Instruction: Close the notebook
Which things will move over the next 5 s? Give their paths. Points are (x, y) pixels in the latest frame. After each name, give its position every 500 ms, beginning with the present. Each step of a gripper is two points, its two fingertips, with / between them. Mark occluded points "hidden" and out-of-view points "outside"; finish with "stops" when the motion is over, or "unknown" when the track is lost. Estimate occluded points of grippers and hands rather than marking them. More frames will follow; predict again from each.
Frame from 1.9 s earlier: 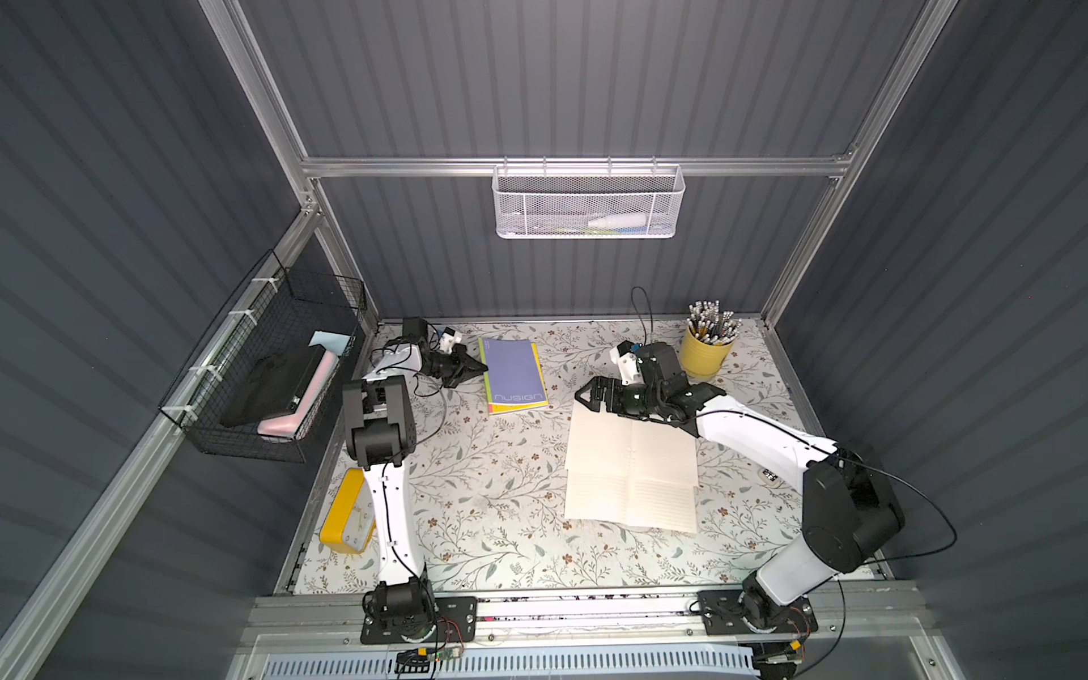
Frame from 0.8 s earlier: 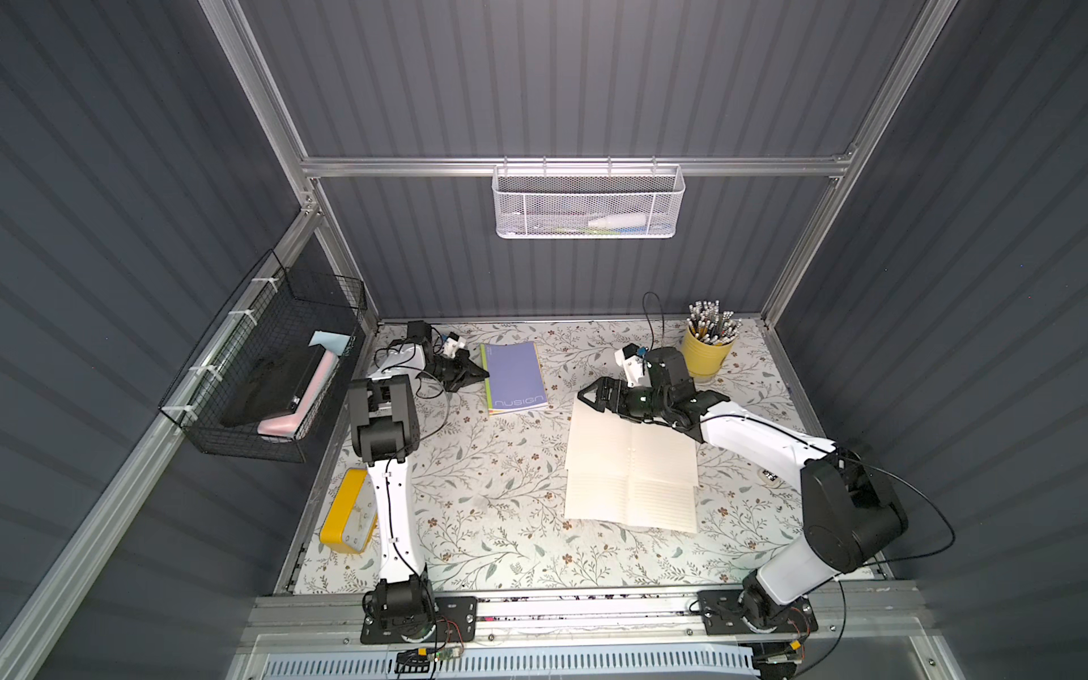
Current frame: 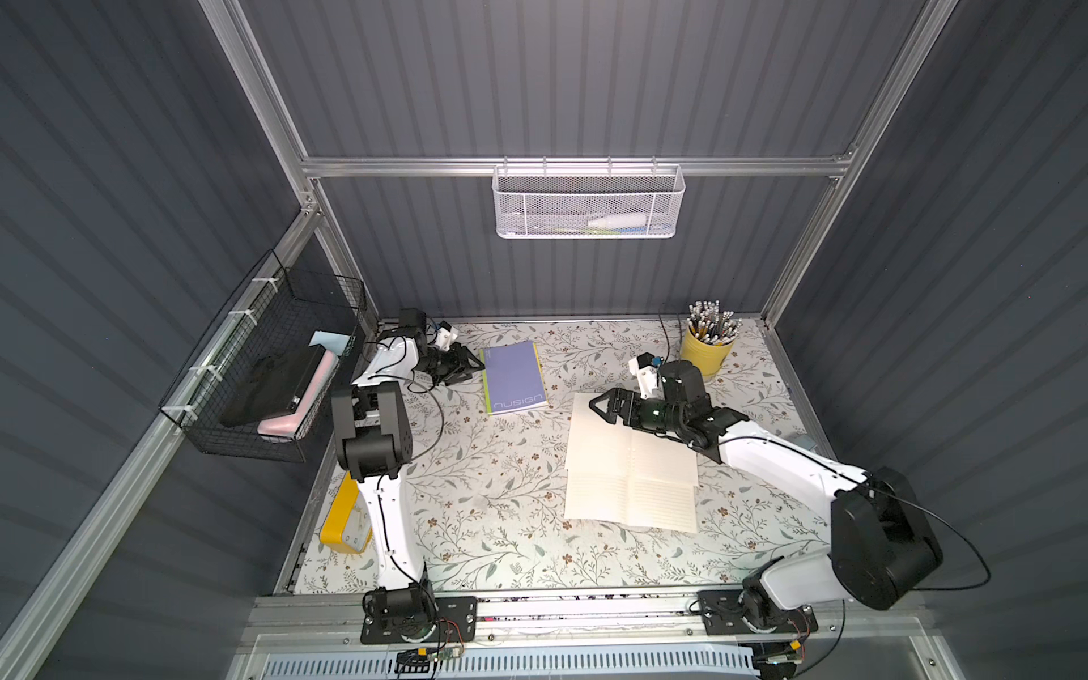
robot's left gripper: (474, 375)/(485, 367) (533, 425)/(547, 419) (555, 462)/(570, 455) (570, 456)/(583, 446) (579, 454)/(590, 443) (589, 461)/(599, 449) (592, 473)/(601, 460) (580, 475)/(588, 462) (573, 468)/(578, 457) (581, 465)/(584, 453) (591, 449)/(591, 447)
robot's right gripper: (590, 404)/(617, 412) (631, 413)/(664, 423) (648, 437)/(677, 453) (649, 449)/(678, 466) stops

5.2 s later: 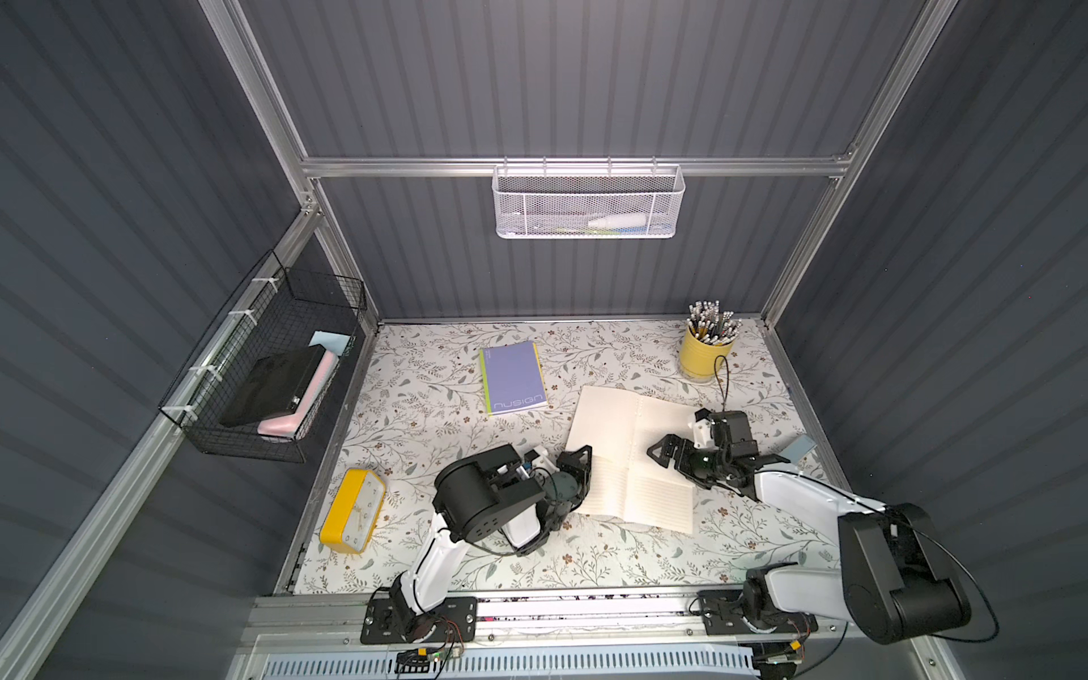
yellow notebook with pink spine: (632, 456) (631, 457) (605, 458) (566, 459) (526, 460) (507, 459) (508, 457) (515, 456) (521, 456) stops
robot's left gripper: (590, 450)/(590, 450) (587, 458)/(587, 458) (573, 441)/(574, 440) (525, 450)/(526, 449) (490, 465)/(491, 465) (478, 466)/(479, 466) (480, 465)/(481, 465) (495, 467)/(497, 466) (512, 467)/(523, 467) (526, 431)/(543, 433) (497, 436)/(511, 431)
robot's right gripper: (648, 453)/(677, 469) (649, 450)/(678, 466) (635, 441)/(664, 455) (591, 441)/(620, 451) (550, 440)/(577, 449) (533, 450)/(559, 458) (524, 459)/(549, 467) stops

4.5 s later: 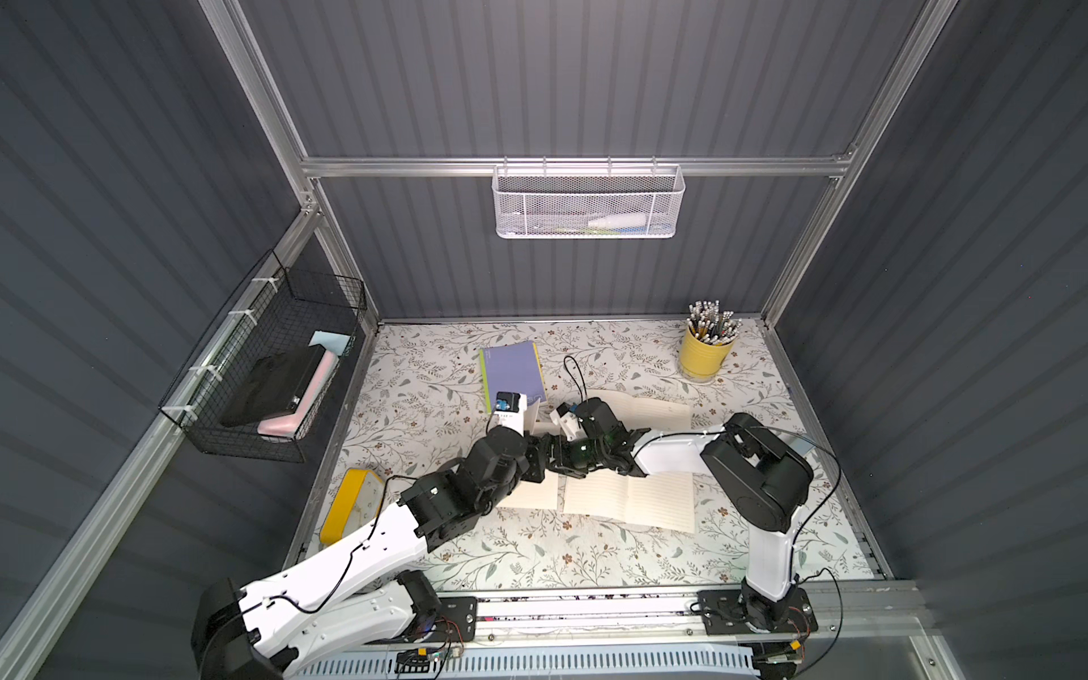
robot's left gripper: (530, 434)/(546, 436) (497, 434)/(511, 430) (496, 438)/(506, 432) (499, 455)/(508, 449) (497, 462)/(506, 456) stops
robot's right gripper: (521, 461)/(548, 469) (523, 461)/(550, 469) (524, 461)/(552, 469) (527, 458)/(556, 466) (522, 438)/(551, 444) (515, 444)/(544, 451) (519, 452)/(548, 459) stops

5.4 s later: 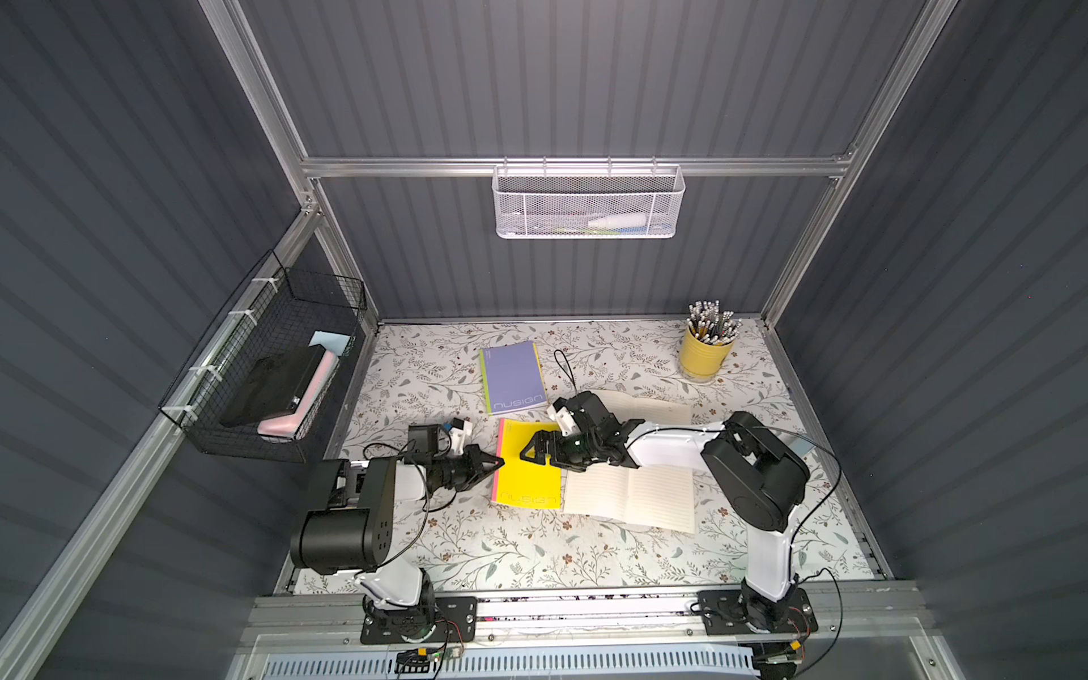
yellow notebook with pink spine: (529, 464) (529, 464) (525, 433) (524, 392) (524, 357) (520, 346) (520, 358) (516, 360) stops
robot's left gripper: (503, 464)/(504, 463) (504, 462)/(504, 462) (500, 430)/(500, 429) (499, 388)/(499, 388) (500, 354)/(501, 353) (501, 345)/(501, 345) (499, 366)/(499, 365) (492, 368)/(493, 368) (491, 371)/(492, 370) (483, 374)/(489, 368) (470, 381)/(478, 373)
robot's right gripper: (520, 457)/(549, 464) (521, 459)/(550, 465) (526, 447)/(557, 452) (545, 408)/(575, 416) (565, 389)/(594, 399) (570, 399)/(599, 409) (573, 406)/(602, 417) stops

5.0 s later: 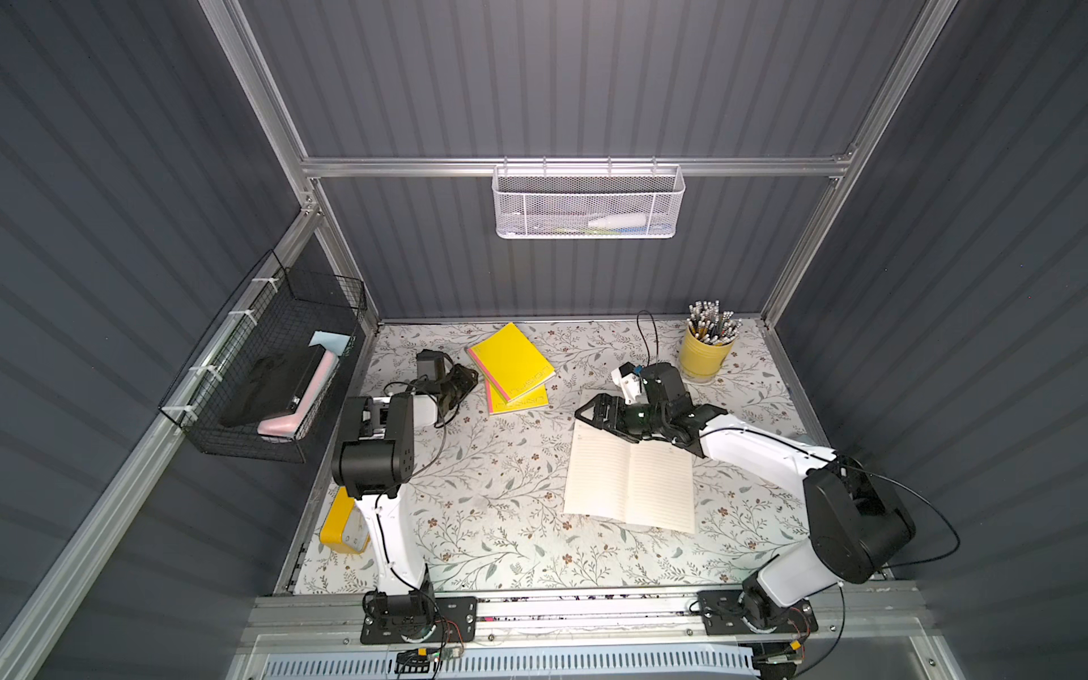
robot's left gripper: (470, 381)/(478, 373) (477, 378)/(483, 369) (479, 370)/(483, 361) (482, 366)/(484, 359) (483, 361)/(484, 360) (489, 360)/(490, 358) (492, 360)/(493, 359) (493, 346)/(494, 345) (486, 353)/(487, 352) stops

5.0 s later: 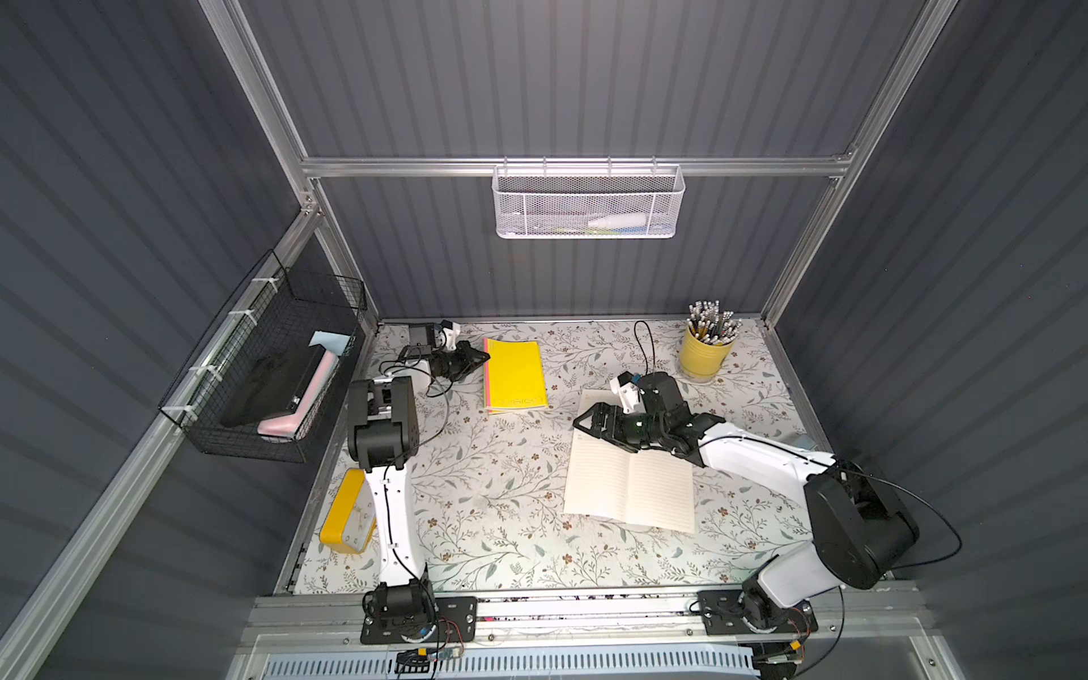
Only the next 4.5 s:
robot's left gripper: (488, 357)/(489, 356) (485, 363)/(490, 359) (477, 366)/(484, 359) (465, 370)/(465, 370) (482, 380)/(482, 380) (475, 380)/(476, 379) (485, 390)/(497, 385) (517, 426)/(530, 419) (574, 486)/(588, 477) (589, 509)/(601, 496)
robot's right gripper: (574, 423)/(600, 435) (573, 424)/(599, 436) (572, 425)/(598, 436) (568, 429)/(595, 440) (568, 429)/(595, 440) (568, 429)/(595, 440) (570, 426)/(597, 436) (610, 437)/(638, 447) (646, 449)/(675, 467) (648, 455)/(677, 474)

